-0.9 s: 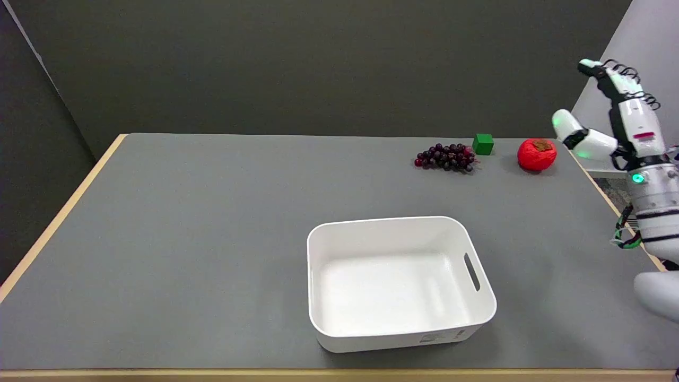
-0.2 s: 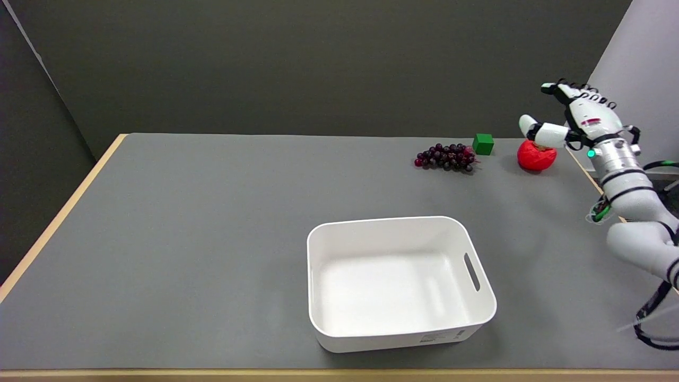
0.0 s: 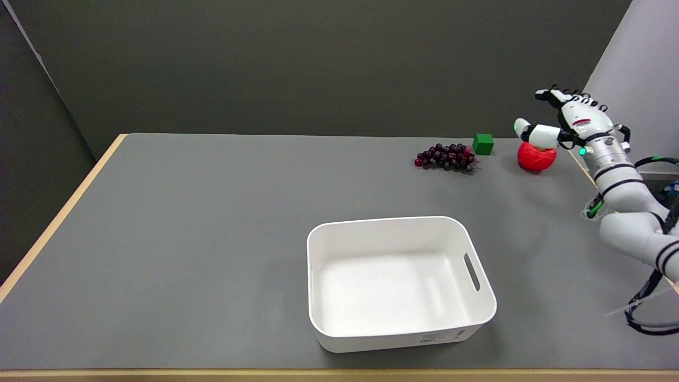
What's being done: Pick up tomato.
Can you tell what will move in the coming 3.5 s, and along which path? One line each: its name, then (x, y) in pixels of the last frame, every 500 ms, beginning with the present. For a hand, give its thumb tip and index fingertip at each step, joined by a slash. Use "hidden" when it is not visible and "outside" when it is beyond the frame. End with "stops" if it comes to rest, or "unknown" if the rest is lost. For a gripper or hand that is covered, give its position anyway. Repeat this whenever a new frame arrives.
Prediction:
red tomato: (537, 155) (537, 155) (536, 157) (535, 165) (536, 167) (538, 169) (536, 170) (515, 121)
white robot hand: (519, 123)/(536, 95) (514, 136)/(532, 114) (516, 149)/(536, 130) (511, 158)/(530, 141) (508, 164)/(527, 147) (515, 180)/(526, 151) (511, 182)/(528, 152) (487, 139)/(506, 106)

